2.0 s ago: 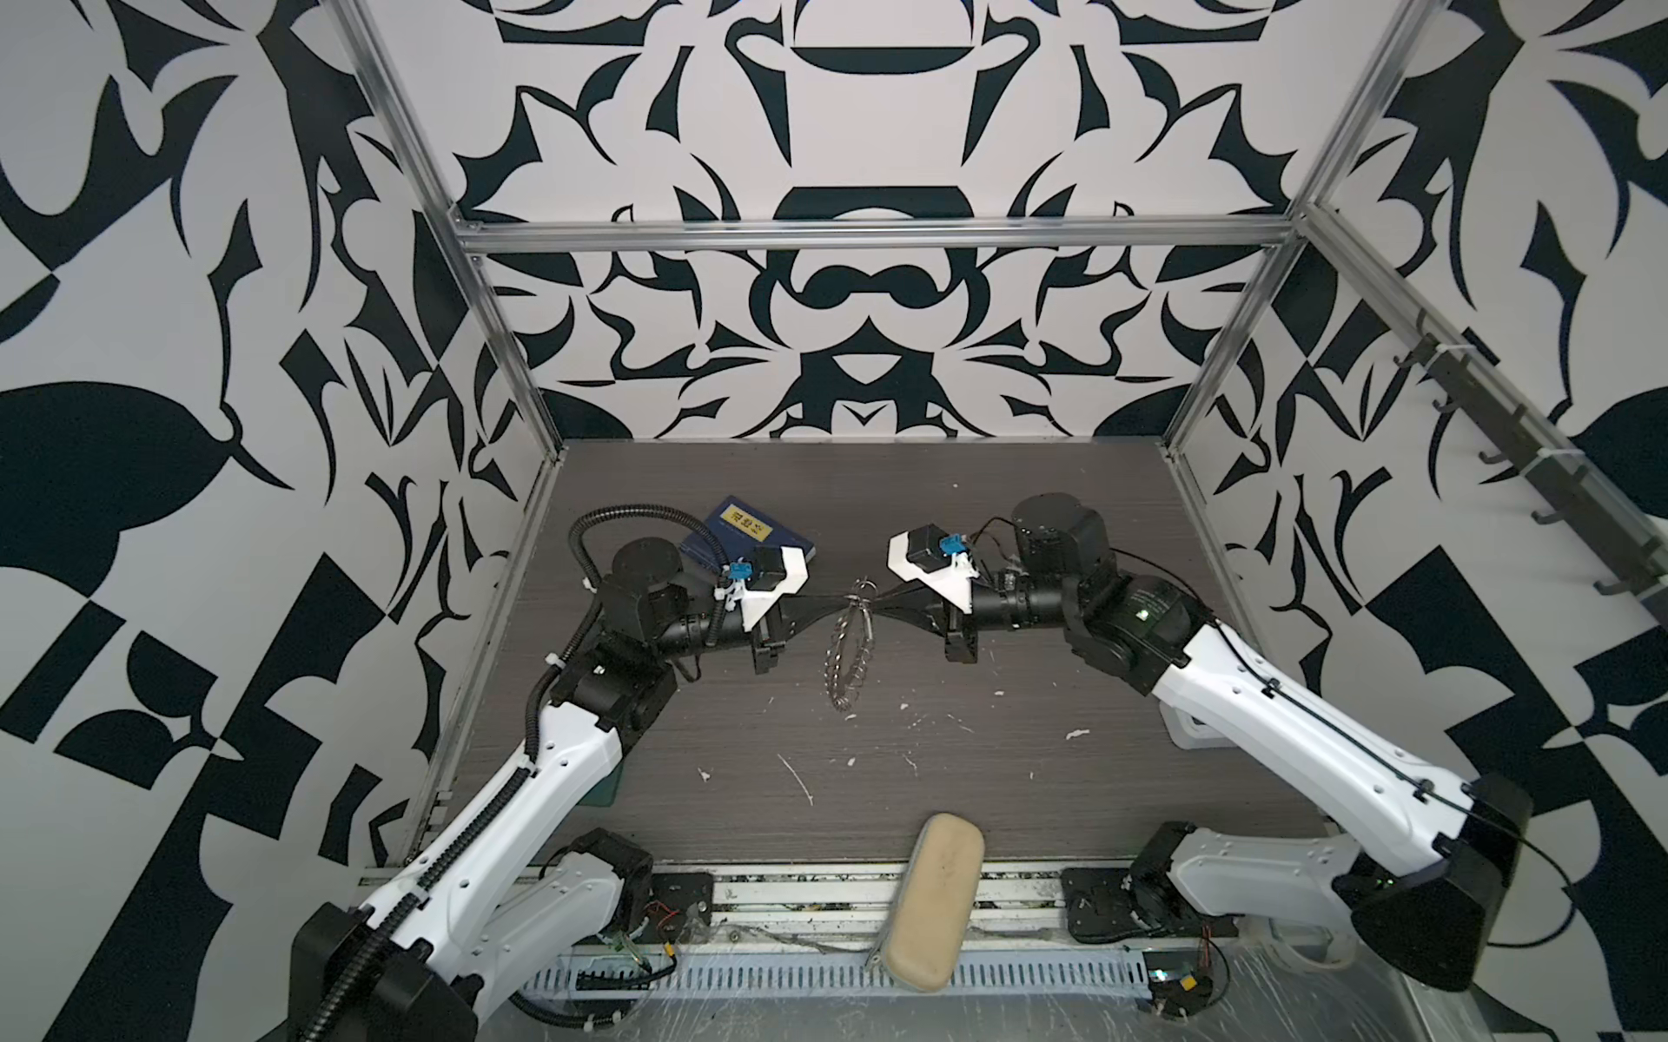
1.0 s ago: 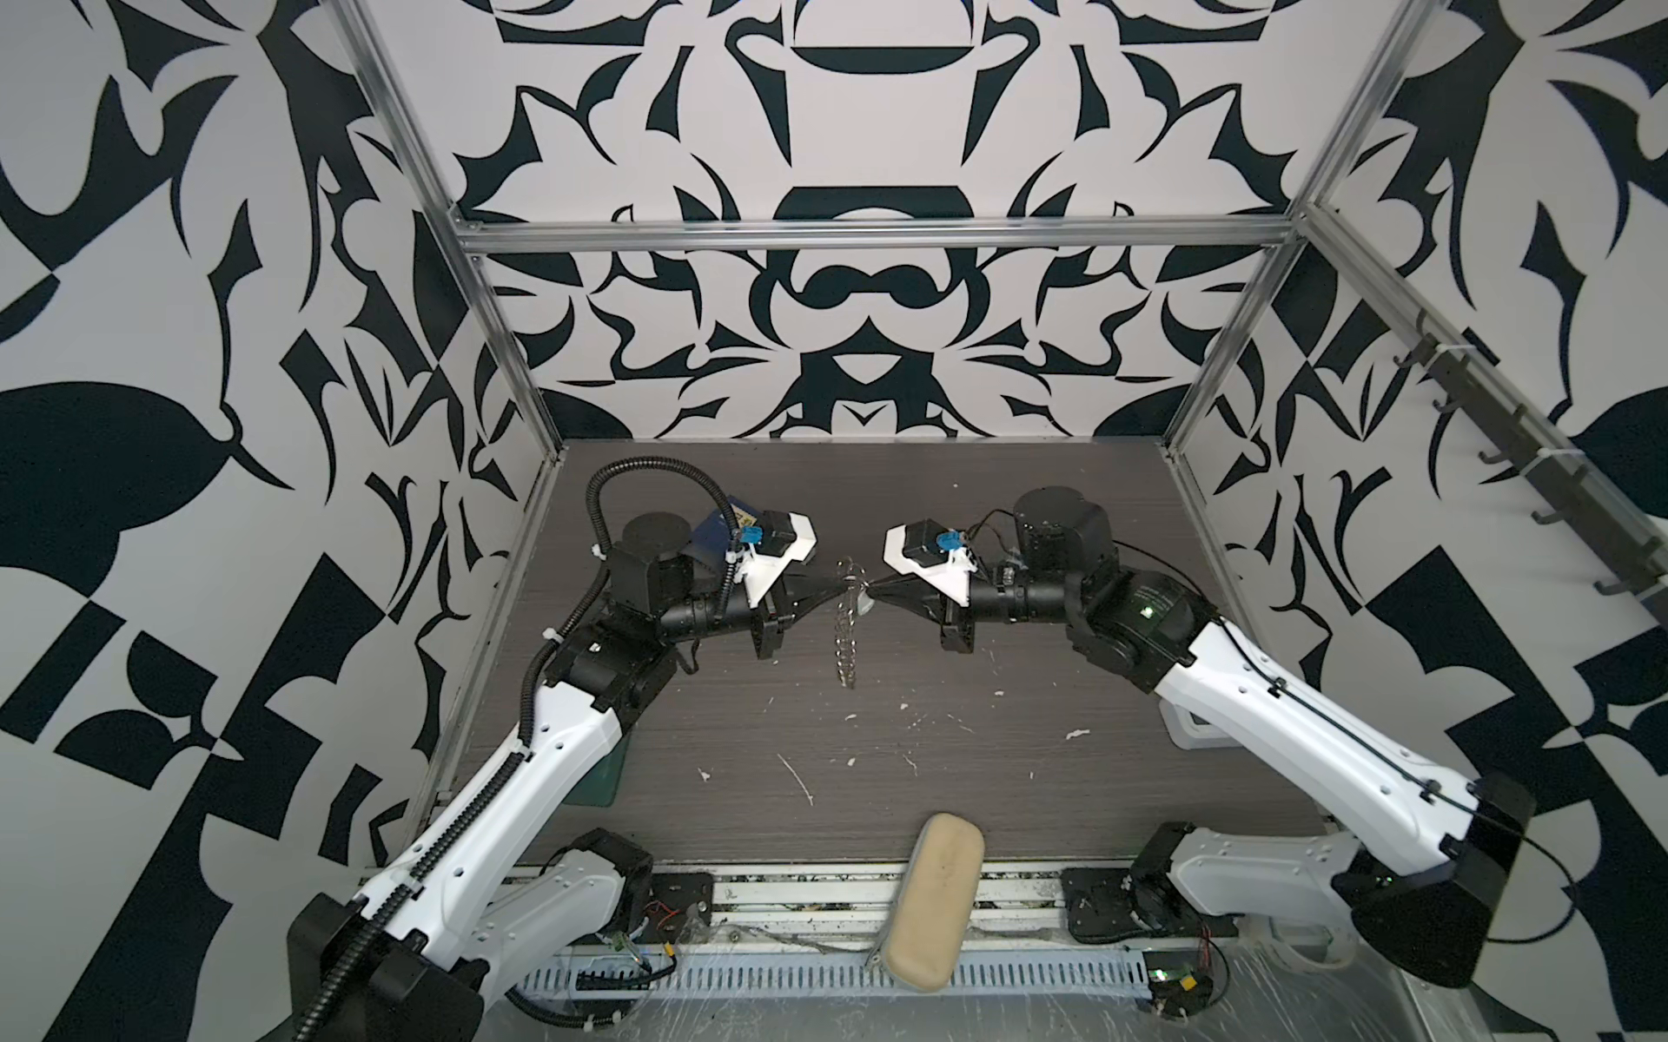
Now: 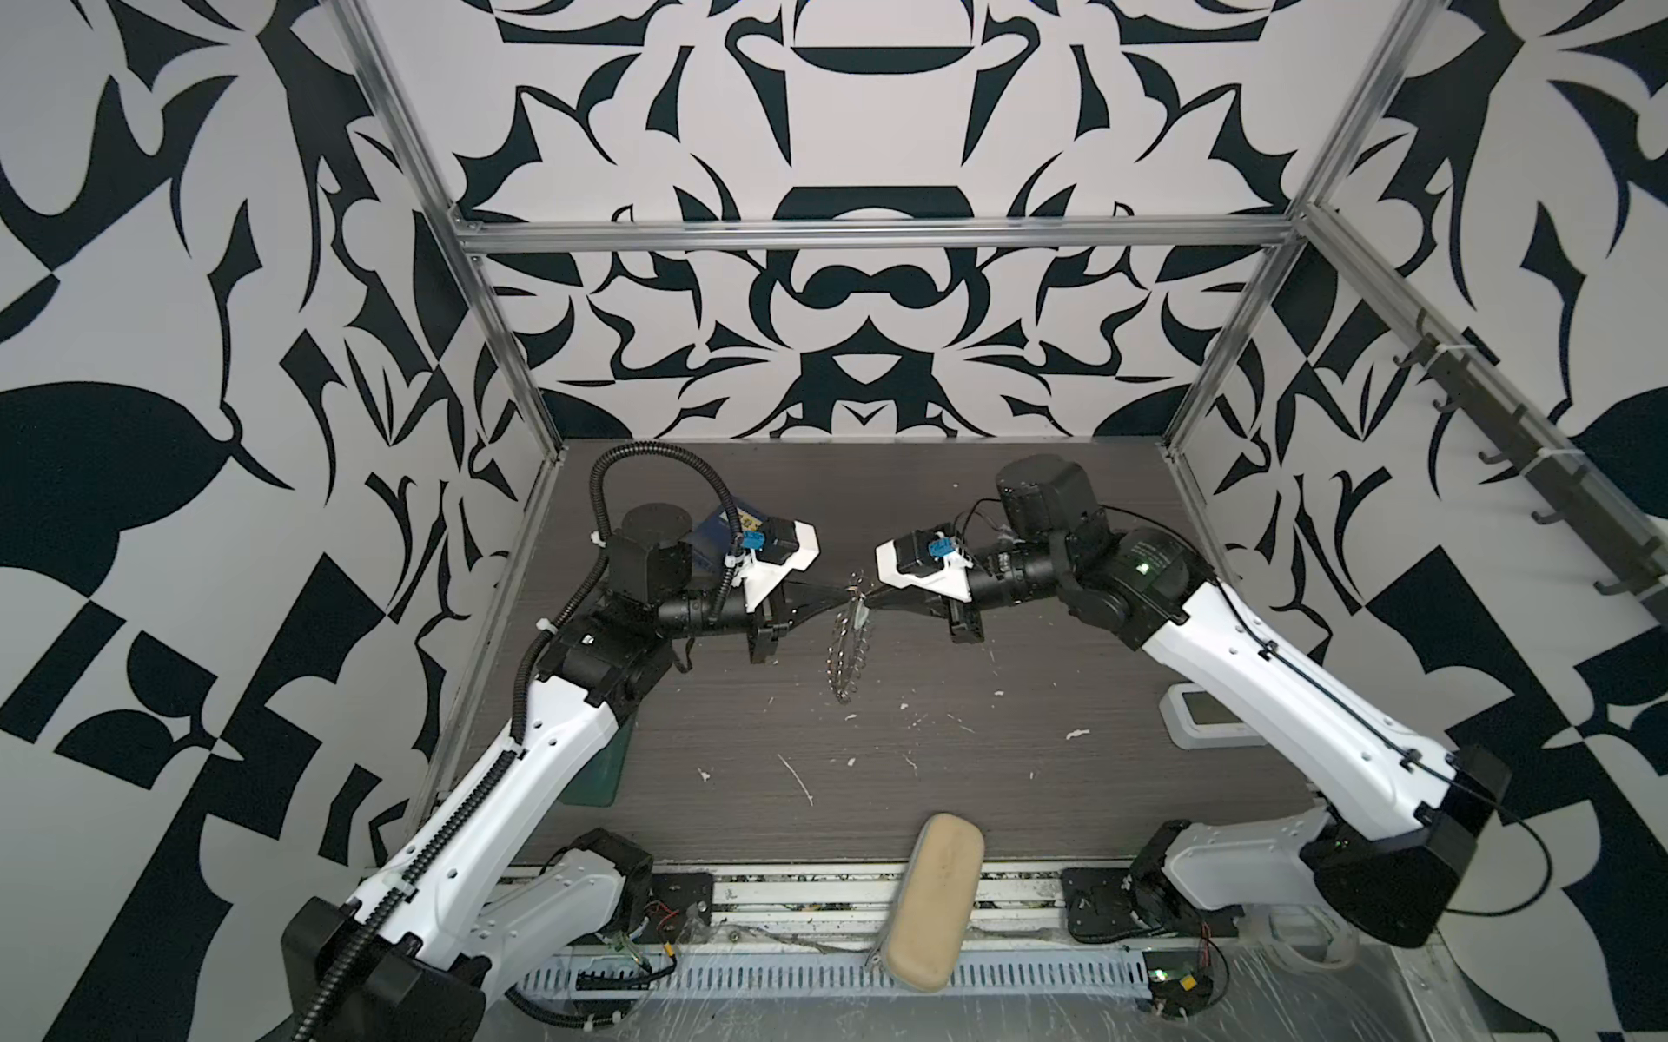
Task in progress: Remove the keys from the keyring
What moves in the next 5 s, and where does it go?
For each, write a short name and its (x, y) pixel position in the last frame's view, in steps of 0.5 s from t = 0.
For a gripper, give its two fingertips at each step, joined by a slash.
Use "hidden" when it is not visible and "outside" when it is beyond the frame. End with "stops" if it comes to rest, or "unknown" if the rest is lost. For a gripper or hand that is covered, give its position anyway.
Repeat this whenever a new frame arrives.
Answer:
metal keyring with small rings and keys: (850, 641) (852, 631) (852, 604) (852, 577) (877, 564) (881, 549) (881, 534) (886, 522) (891, 512) stops
robot's left gripper: (848, 593)/(848, 594) (855, 588)/(855, 588) (867, 558)/(867, 558) (868, 538)/(868, 539) (870, 519)/(871, 520) (866, 490)/(866, 490) (867, 478)/(868, 478) (867, 455)/(868, 456) (881, 448)/(881, 449) stops
robot's right gripper: (867, 605)/(867, 605) (862, 602)/(862, 601) (864, 573)/(864, 572) (871, 579)/(871, 558) (902, 581)/(904, 547) (925, 576)/(942, 538) (925, 528)/(956, 482) (909, 524)/(967, 460) (886, 516)/(954, 449) (896, 491)/(971, 428) (908, 467)/(991, 408)

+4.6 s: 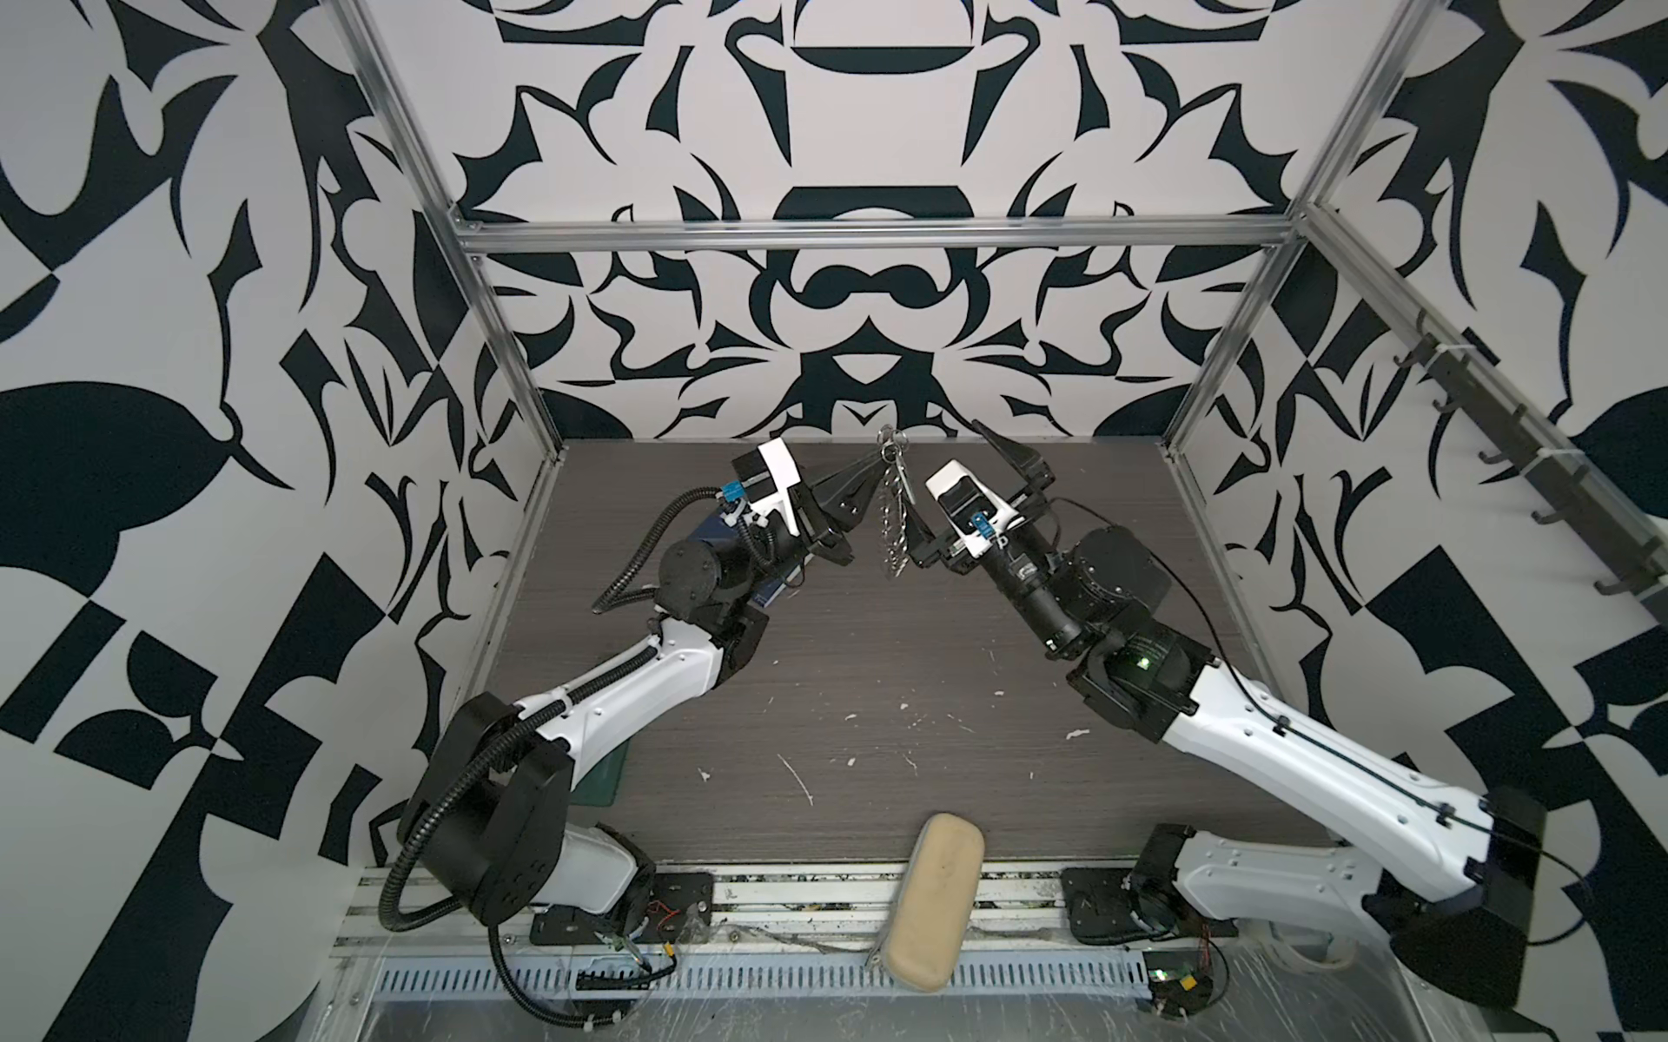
metal keyring with small rings and keys: (897, 505) (897, 503) (904, 507) (902, 505) (897, 504) (893, 512) (866, 533) (845, 569) (837, 584) stops
robot's left gripper: (889, 451)/(889, 452) (891, 451)/(891, 452) (893, 453)/(894, 453) (893, 452)/(893, 452) (892, 451)/(892, 451) (893, 456)/(894, 457) (852, 483)/(852, 484) (831, 528)/(832, 528) stops
robot's right gripper: (896, 488)/(973, 425) (911, 464)/(994, 405) (921, 446)/(1009, 390) (912, 431)/(1003, 369) (878, 466)/(951, 381) (883, 494)/(943, 385) (904, 523)/(928, 444) (858, 530)/(861, 500) (857, 533)/(858, 513) (840, 546)/(840, 531) (837, 538)/(837, 538)

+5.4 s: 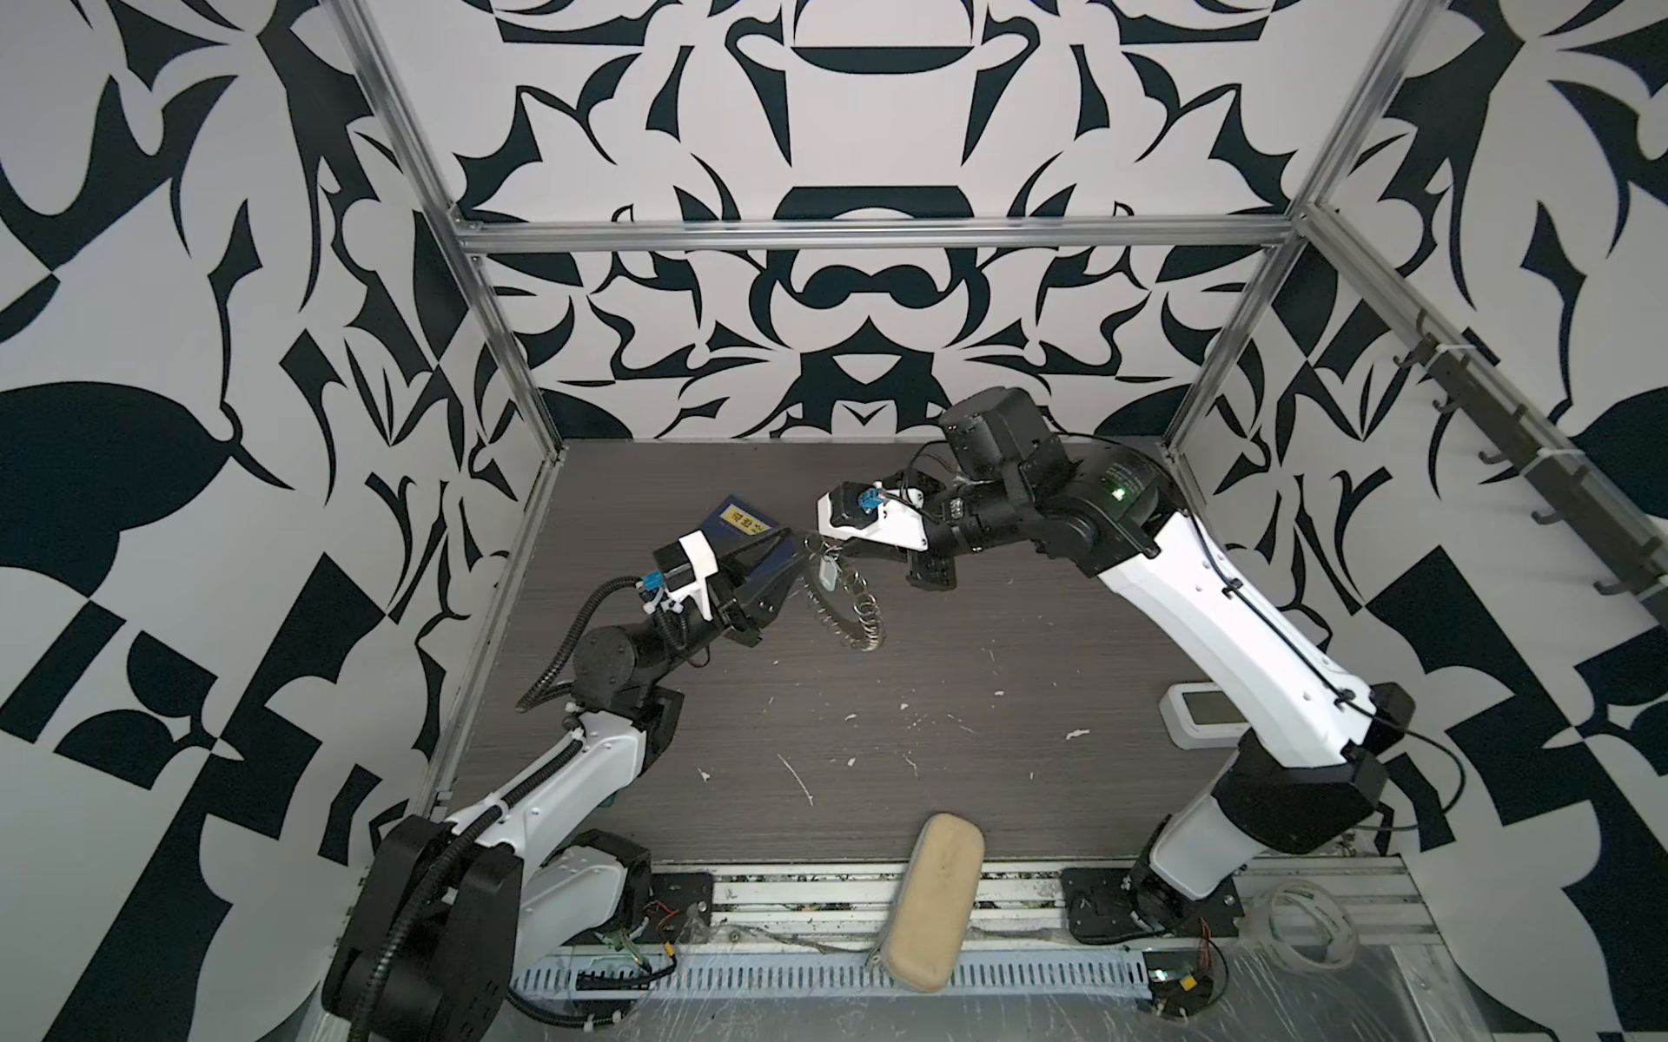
robot's left gripper: (786, 527)/(803, 553) (777, 533)/(794, 553) (800, 541)/(810, 554) (817, 550)/(825, 563) (829, 559)/(831, 563) (830, 556)/(831, 557) (827, 550)/(827, 550) stops
robot's right gripper: (844, 553)/(844, 552) (847, 564)/(847, 563) (844, 561)/(844, 560) (844, 562)/(844, 561) (846, 566)/(846, 565) (852, 565)/(852, 565) (859, 570)/(859, 569) (858, 578)/(862, 560) (859, 579)/(866, 550) (869, 568)/(882, 537) (856, 581)/(877, 537)

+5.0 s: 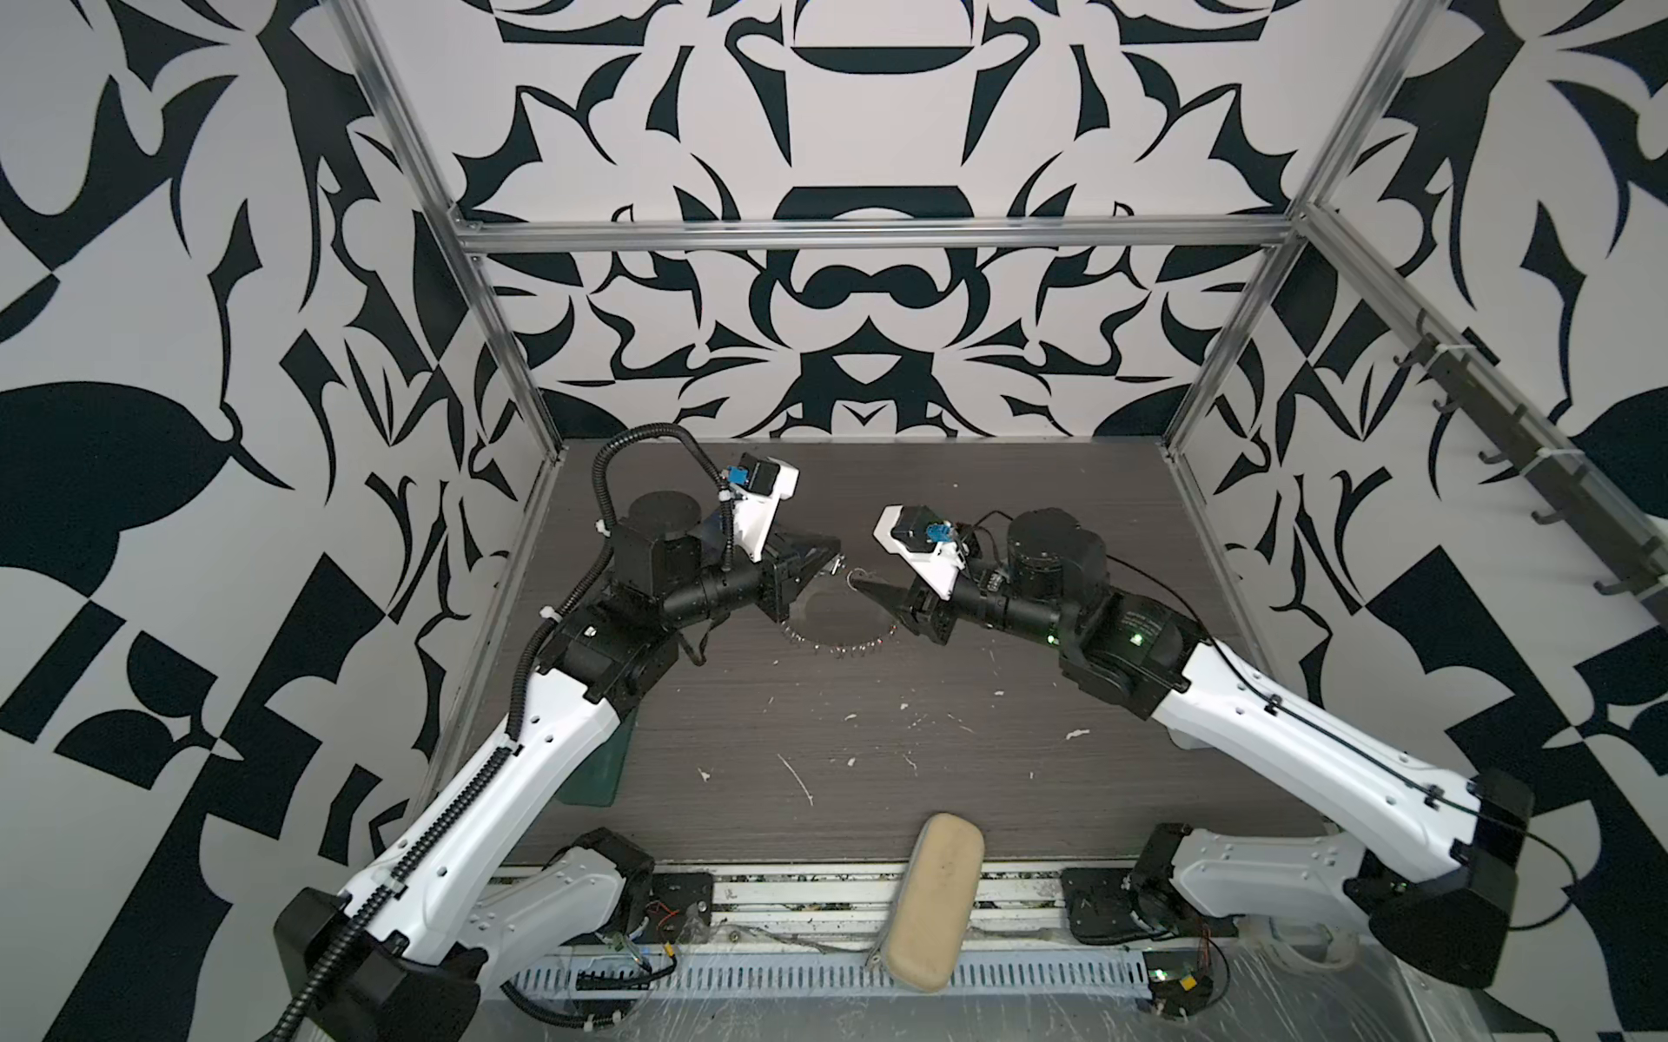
metal keyring with small rings and keys: (839, 604) (848, 589) (855, 595) (850, 592) (843, 591) (844, 588) (846, 583) (859, 582) (868, 581) (871, 583) (867, 598)
robot's right gripper: (855, 580)/(877, 537) (839, 585)/(861, 545) (839, 573)/(862, 535) (835, 573)/(859, 536) (844, 566)/(861, 540) (851, 564)/(863, 545) (849, 559)/(850, 556) (851, 555)/(852, 554) (869, 556)/(870, 555) (883, 563)/(884, 563) (882, 590)/(882, 589)

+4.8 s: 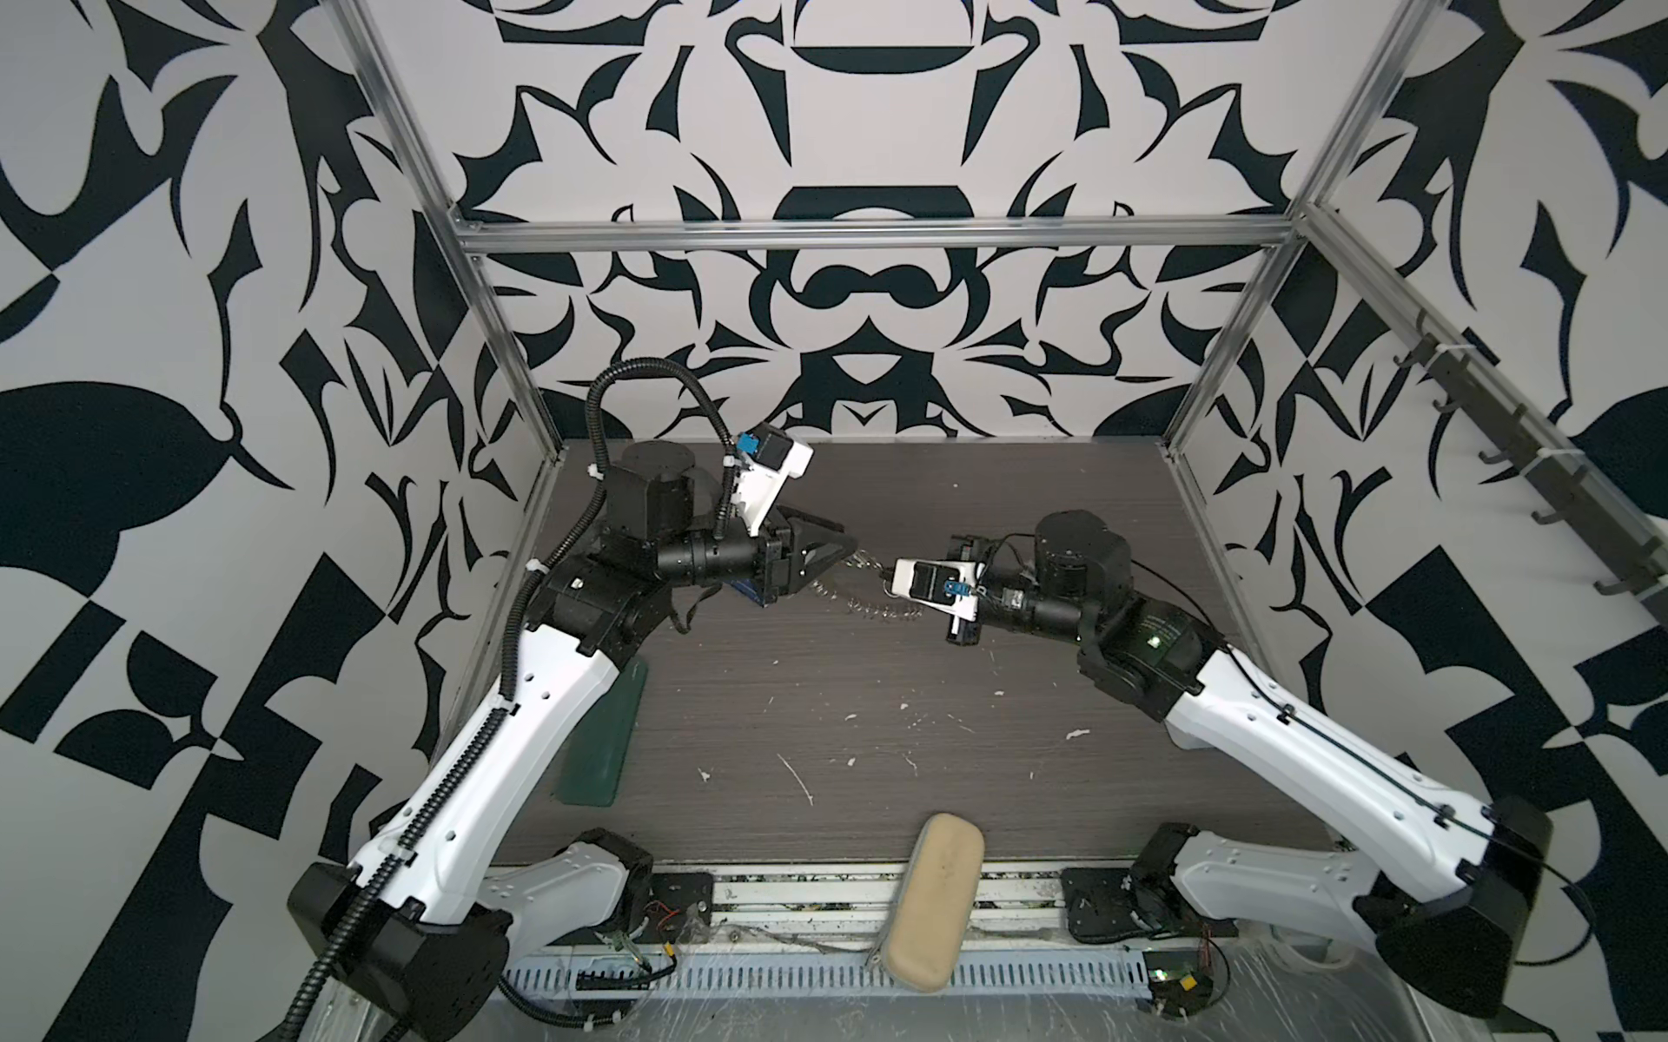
metal keyring with small rings and keys: (873, 584) (861, 613) (855, 620) (853, 618) (846, 611) (838, 603) (832, 594) stops
robot's left gripper: (843, 530)/(856, 545) (850, 554)/(859, 575) (856, 576)/(864, 593) (857, 586)/(857, 587) (855, 572)/(855, 573) (849, 554)/(849, 555) (837, 538)/(837, 539) stops
robot's right gripper: (884, 572)/(884, 571) (881, 602)/(881, 601) (876, 603)/(876, 602) (877, 604)/(877, 603) (874, 596)/(874, 594) (871, 593)/(875, 572) (869, 583)/(882, 560) (844, 581)/(860, 557) (832, 575)/(849, 551) (830, 562)/(847, 539) (829, 568)/(850, 536)

